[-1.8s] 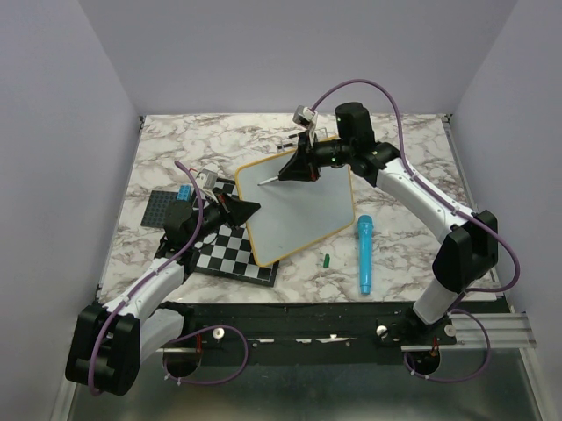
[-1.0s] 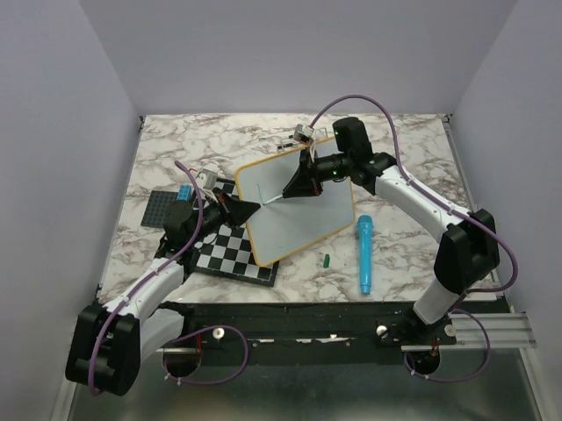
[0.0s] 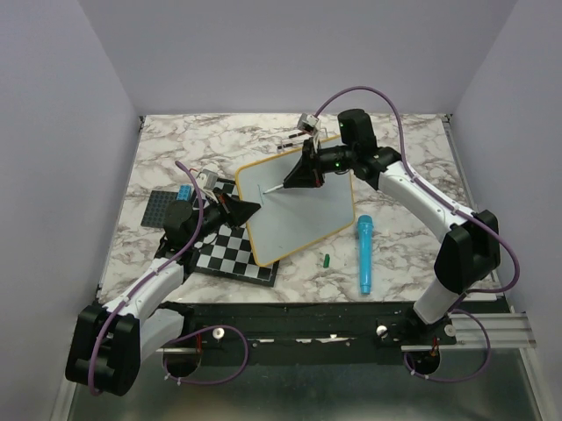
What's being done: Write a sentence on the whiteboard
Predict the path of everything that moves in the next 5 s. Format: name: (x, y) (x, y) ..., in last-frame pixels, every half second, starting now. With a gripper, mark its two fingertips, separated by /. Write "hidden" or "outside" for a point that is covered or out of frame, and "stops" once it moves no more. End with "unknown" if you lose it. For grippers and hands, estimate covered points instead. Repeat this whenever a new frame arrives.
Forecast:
white marker with green tip: (286, 185) (287, 184) (284, 186) (283, 188) (289, 192) (295, 182) (297, 184) (299, 181) (294, 179) (291, 179) (291, 182)
robot's right gripper: (284, 183)/(285, 182) (285, 182)/(285, 181) (282, 185)/(283, 184) (281, 186)/(281, 185) (289, 192)/(289, 191) (293, 180)/(293, 179) (296, 182)/(296, 181) (297, 179)/(298, 178) (292, 178)/(292, 176) stops

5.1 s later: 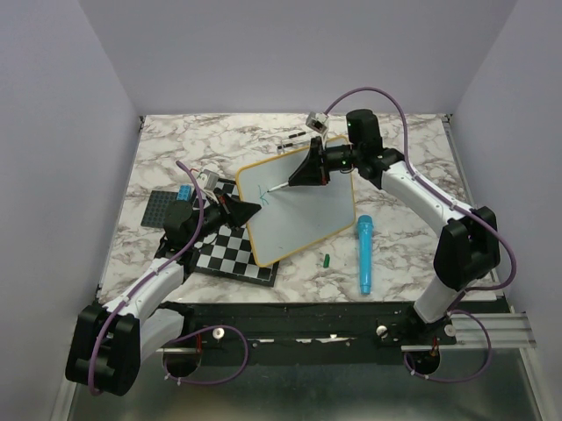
white marker with green tip: (291, 183) (290, 186) (293, 188) (295, 189) (299, 177) (299, 185) (299, 189) (299, 182) (301, 181) (304, 184) (308, 180)
robot's right gripper: (288, 182)/(289, 181) (287, 184)/(287, 183) (292, 184)/(292, 184) (294, 192)/(294, 191) (296, 176)/(296, 175) (296, 182)/(296, 181) (297, 187)/(297, 186) (296, 179)/(297, 178) (300, 176)/(300, 176) (303, 191)/(303, 190) (307, 178)/(307, 177)

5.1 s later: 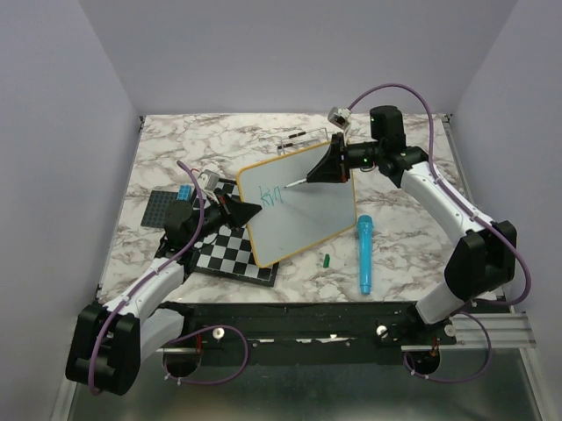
white marker with green tip: (309, 179) (311, 181) (310, 176) (309, 172) (308, 174) (309, 190) (308, 182) stops

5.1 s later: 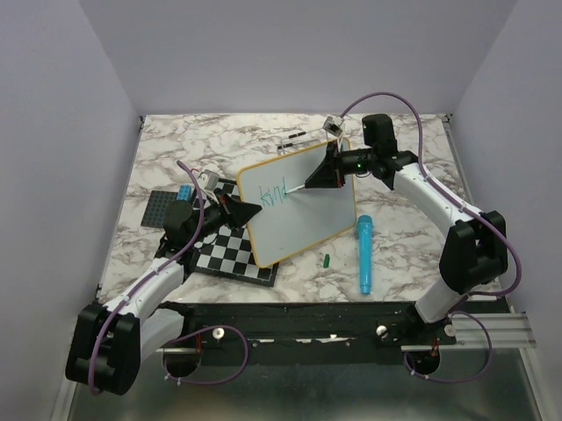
white marker with green tip: (307, 185) (308, 189) (313, 186) (312, 183) (316, 180) (313, 176) (311, 183) (314, 187) (319, 182) stops
robot's right gripper: (306, 183)/(307, 182) (307, 188)/(308, 187) (311, 185)/(311, 184) (310, 181)/(311, 181) (314, 179)/(314, 178) (311, 175)/(312, 174) (310, 181)/(310, 181) (314, 187)/(314, 186) (317, 180)/(317, 179) (321, 178)/(321, 177) (321, 180)/(322, 179)

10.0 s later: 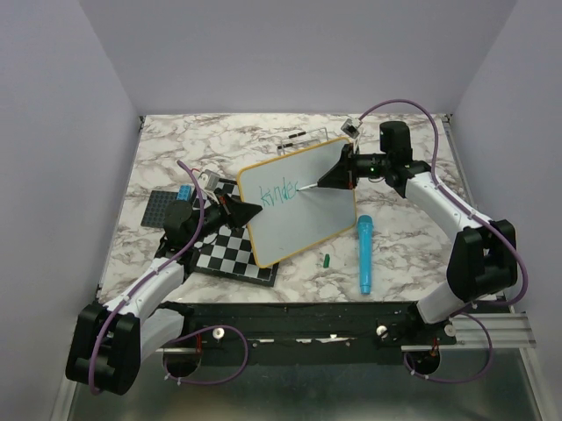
white marker with green tip: (321, 184) (322, 184) (323, 185) (325, 183) (329, 176) (327, 176) (323, 178) (325, 180) (327, 182) (330, 182) (340, 177)
robot's right gripper: (319, 182)/(320, 181) (320, 182)/(321, 182) (322, 182)/(323, 182) (316, 188)/(316, 187) (328, 173)/(329, 172) (326, 173)/(327, 172) (322, 177)/(322, 176) (326, 179)/(326, 178) (328, 183)/(329, 182) (332, 177)/(333, 176) (342, 173)/(343, 172)

